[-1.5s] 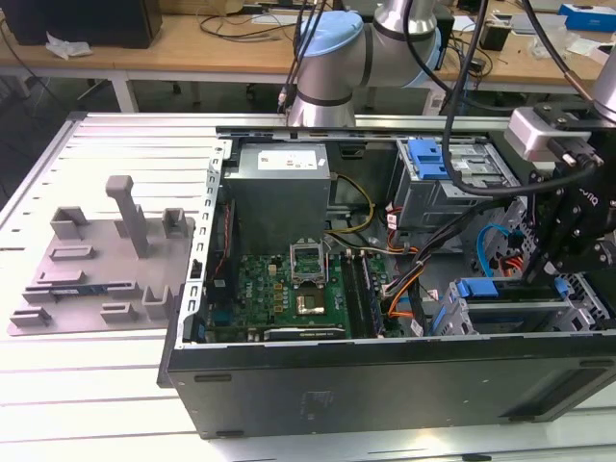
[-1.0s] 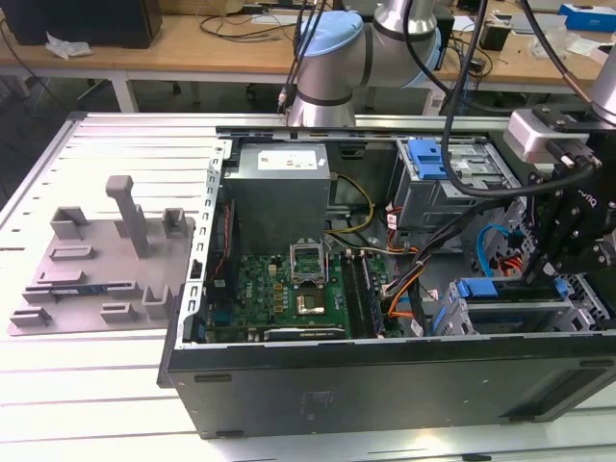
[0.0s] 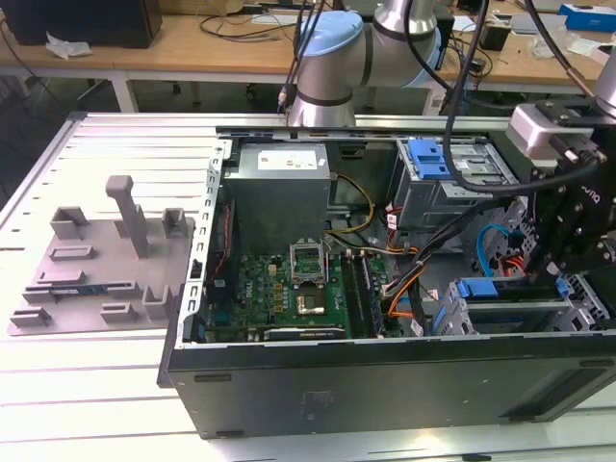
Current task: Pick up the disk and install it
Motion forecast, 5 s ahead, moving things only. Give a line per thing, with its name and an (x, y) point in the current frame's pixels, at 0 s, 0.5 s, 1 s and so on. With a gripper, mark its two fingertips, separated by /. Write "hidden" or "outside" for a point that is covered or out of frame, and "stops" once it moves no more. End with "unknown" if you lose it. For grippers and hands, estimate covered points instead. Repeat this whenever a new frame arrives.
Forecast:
gripper: (540, 263)/(547, 273) (545, 255)/(552, 265) (555, 241)/(562, 251) (558, 231)/(566, 241) (558, 231)/(566, 240) (558, 230)/(566, 240) (558, 230)/(565, 240) (556, 224)/(564, 233) (556, 221)/(565, 230) (551, 213)/(567, 229) (547, 207)/(563, 222)

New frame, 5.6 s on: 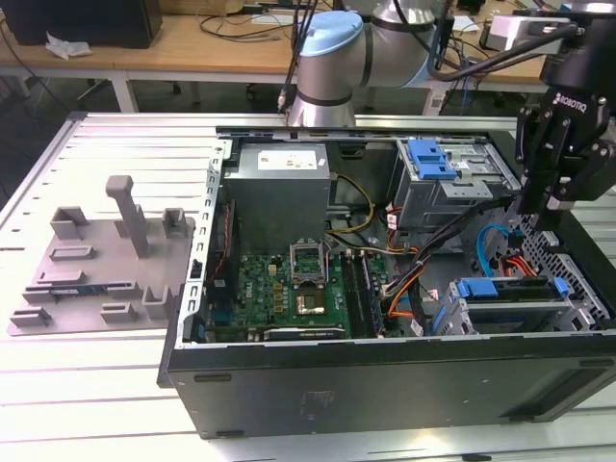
gripper: (533, 206)/(548, 219) (527, 209)/(542, 222) (522, 213)/(536, 226) (518, 216)/(532, 229) (520, 222)/(527, 228) (520, 223)/(526, 229) (519, 225)/(526, 231) (520, 229)/(526, 234) (522, 232)/(525, 235) (524, 236)/(528, 239) (524, 238)/(527, 241)

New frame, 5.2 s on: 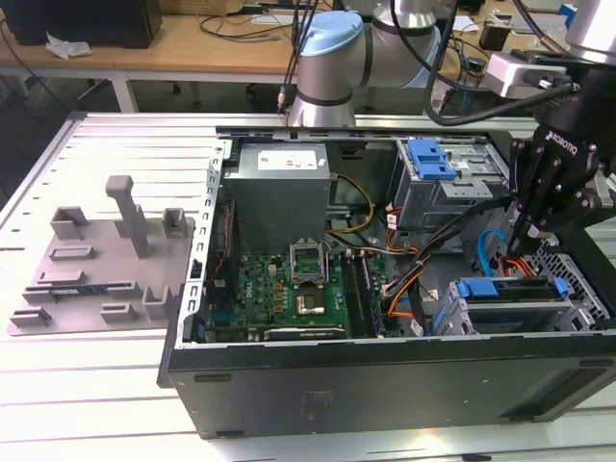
gripper: (524, 239)/(527, 242) (525, 241)/(528, 244) (526, 243)/(529, 247) (526, 243)/(529, 247) (530, 246)/(533, 250) (530, 246)/(533, 251) (529, 248)/(532, 252) (530, 252)/(533, 256) stops

